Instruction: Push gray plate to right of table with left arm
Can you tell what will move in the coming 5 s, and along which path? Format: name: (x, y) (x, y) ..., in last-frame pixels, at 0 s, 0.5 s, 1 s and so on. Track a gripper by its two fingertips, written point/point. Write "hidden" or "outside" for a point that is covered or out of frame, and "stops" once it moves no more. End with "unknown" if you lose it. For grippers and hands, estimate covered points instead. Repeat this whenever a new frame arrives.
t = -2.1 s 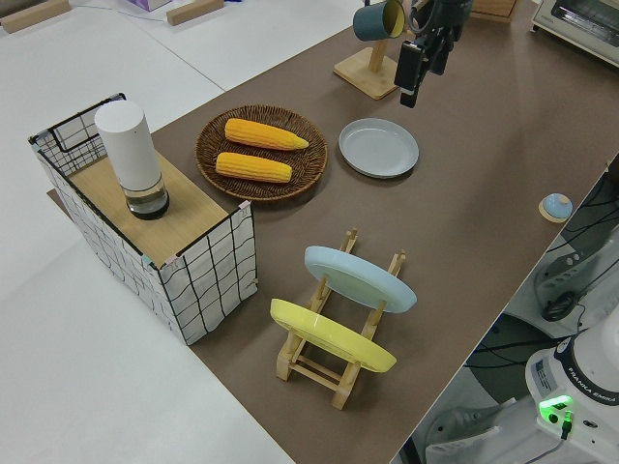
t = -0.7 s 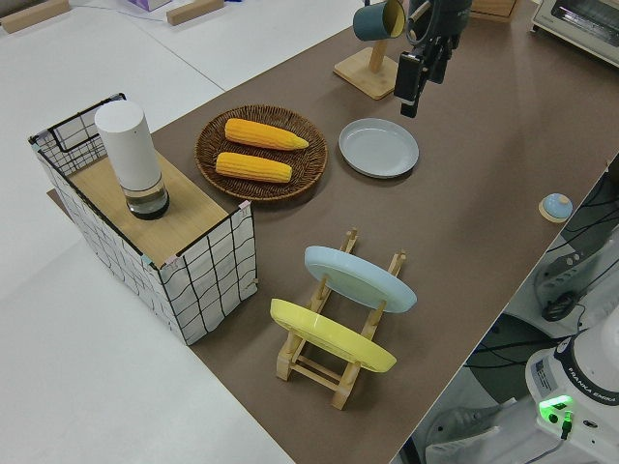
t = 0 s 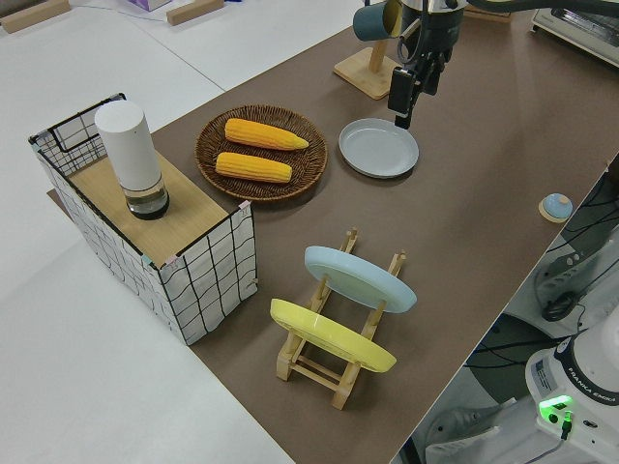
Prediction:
gray plate: (378, 148) (378, 148) (378, 148) (378, 148) (378, 148) (378, 148) (378, 148) (378, 148) (379, 147) (380, 146) (392, 139)
black robot gripper: (401, 126)/(428, 93) (400, 128)/(420, 94) (399, 130)/(411, 96) (398, 132)/(403, 99) (400, 148)/(401, 116) (401, 163)/(399, 130) (401, 178)/(398, 144) (399, 185)/(395, 151) (396, 185)/(393, 158) (392, 179)/(391, 166) (402, 169)/(401, 163)

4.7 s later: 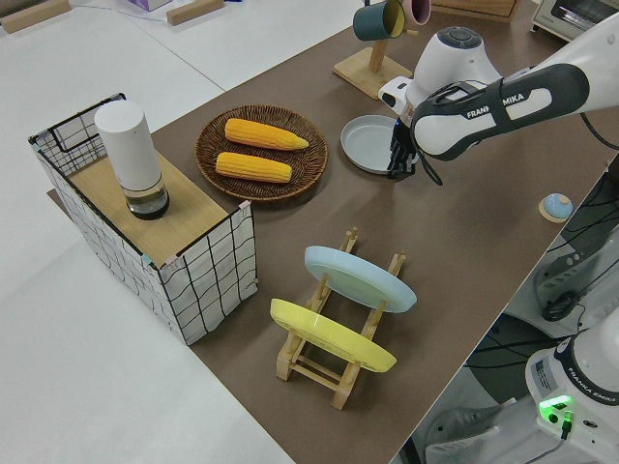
gray plate: (380, 145) (402, 133) (424, 121) (443, 111) (462, 102) (476, 95) (480, 93) stops
black robot gripper: (391, 177)/(390, 170) (413, 163)/(412, 157) (434, 149)/(433, 143) (455, 138)/(454, 133) (475, 128)/(474, 122) (490, 121)/(488, 114) (496, 122)/(490, 110) (500, 121)/(491, 105) (497, 115)/(486, 92) (485, 101)/(475, 77) (461, 82)/(460, 60)

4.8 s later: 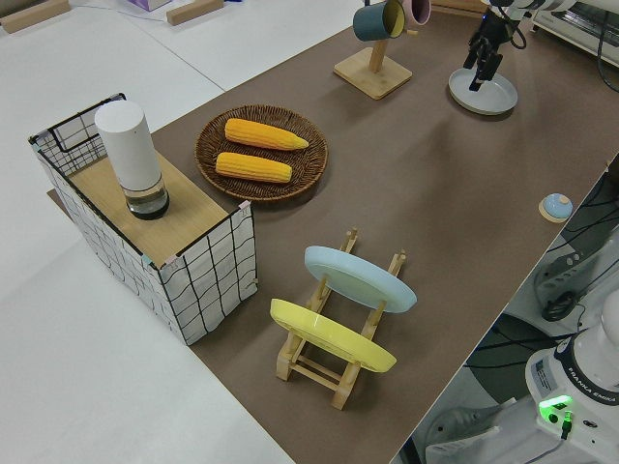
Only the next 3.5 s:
black robot gripper: (473, 90)/(467, 68) (443, 69)/(450, 50) (416, 52)/(435, 35) (411, 59)/(435, 40) (407, 66)/(435, 46) (410, 74)/(442, 53) (430, 84)/(462, 61) (440, 89)/(472, 66)

